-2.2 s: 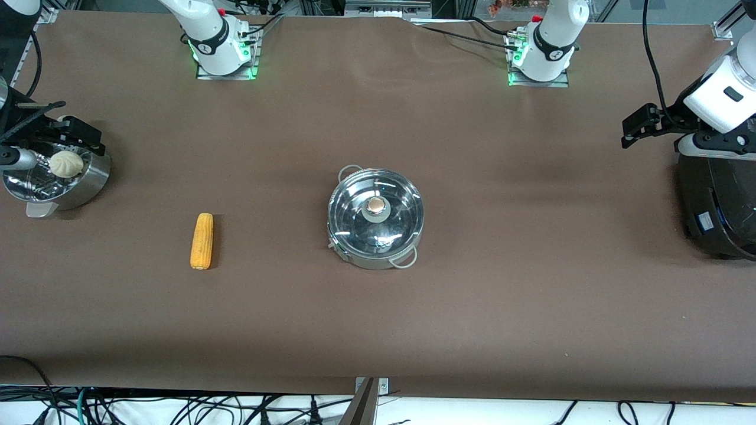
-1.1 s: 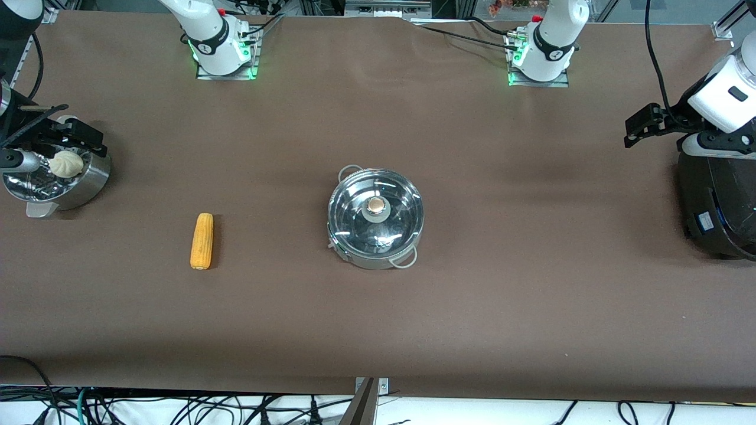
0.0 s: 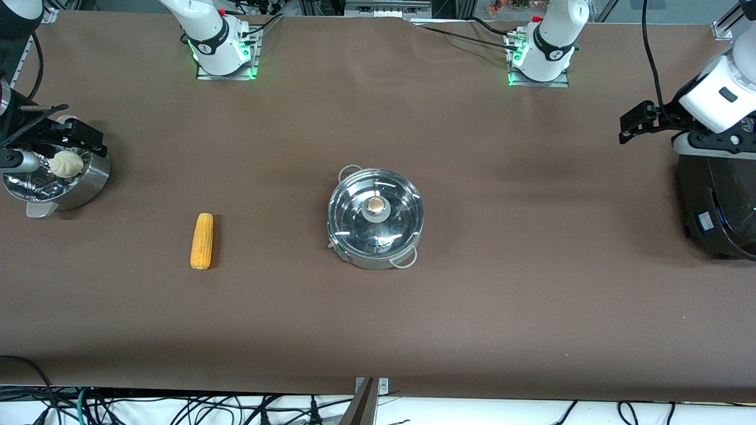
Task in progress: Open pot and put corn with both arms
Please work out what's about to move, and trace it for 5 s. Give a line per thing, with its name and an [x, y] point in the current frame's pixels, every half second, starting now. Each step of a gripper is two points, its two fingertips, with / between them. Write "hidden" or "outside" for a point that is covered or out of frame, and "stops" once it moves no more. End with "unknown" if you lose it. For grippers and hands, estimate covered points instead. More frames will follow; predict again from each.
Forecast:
glass pot lid with knob: [376, 212] [376, 212] [376, 212] [376, 212] [376, 212] [376, 212] [376, 212] [376, 212] [379, 206] [384, 199] [394, 193]
robot's left gripper: [622, 139]/[670, 143] [561, 129]/[604, 140] [474, 153]/[517, 159] [395, 195]/[435, 192] [359, 197]/[396, 197] [354, 199]/[389, 200] [360, 203]/[391, 205] [361, 204]/[390, 205] [366, 205]/[385, 206] [365, 204]/[384, 205] [382, 175]/[404, 176]
robot's right gripper: [55, 154]/[103, 153] [53, 156]/[100, 156] [70, 176]/[115, 176] [95, 207]/[136, 206] [137, 228]/[173, 227] [157, 231]/[190, 232] [174, 237]/[205, 238] [180, 239]/[211, 240] [184, 243]/[214, 244] stops

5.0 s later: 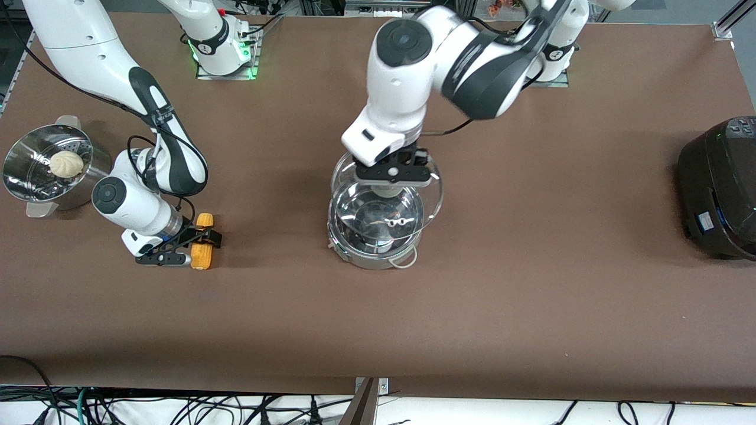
yellow corn cob: [202, 241] [205, 240] [195, 227] [186, 214] [211, 195] [281, 173] [337, 176] [369, 189] [370, 201] [370, 207] [373, 208]
glass pot lid with knob: [387, 192] [483, 203] [515, 222] [547, 241] [553, 242] stops
robot's left gripper: [378, 177]/[400, 178] [477, 193]/[500, 195] [547, 217]/[568, 223] [554, 235]/[573, 241] [550, 233]/[567, 239] [552, 231]/[569, 238] [549, 229]/[581, 241] [567, 210]/[602, 223] [589, 177]/[631, 191] [637, 164]/[686, 177] [628, 174]/[677, 179]
robot's right gripper: [187, 244]/[217, 244] [196, 245]/[215, 245] [200, 246]/[211, 246] [182, 225]/[193, 225] [203, 202]/[216, 202] [271, 177]/[284, 179] [335, 181]/[348, 184] [366, 190]/[378, 193] [362, 204]/[374, 206] stops

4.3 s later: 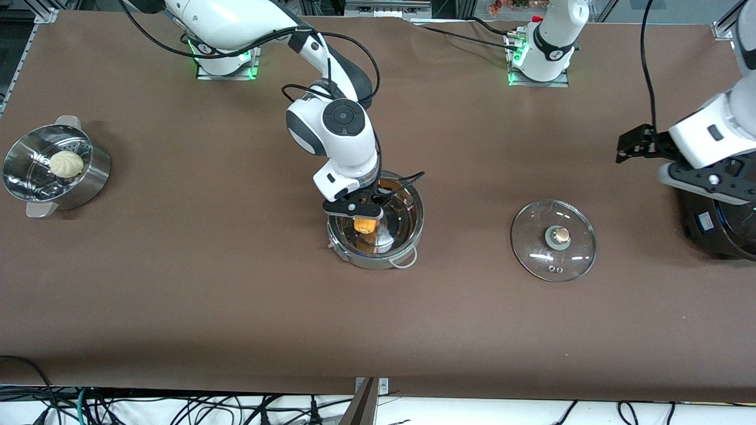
robot's left gripper: [619, 158]/[666, 173] [637, 170]/[687, 175] [629, 170]/[677, 173] [631, 163]/[679, 166] stops
robot's right gripper: [361, 207]/[373, 209] [362, 208]/[373, 209] [367, 208]/[379, 208] [361, 207]/[386, 208] [349, 207]/[381, 210] [306, 209]/[345, 212] [235, 228]/[277, 234] [138, 230]/[181, 237] [89, 194]/[136, 201] [88, 165]/[135, 172] [39, 146]/[86, 140]

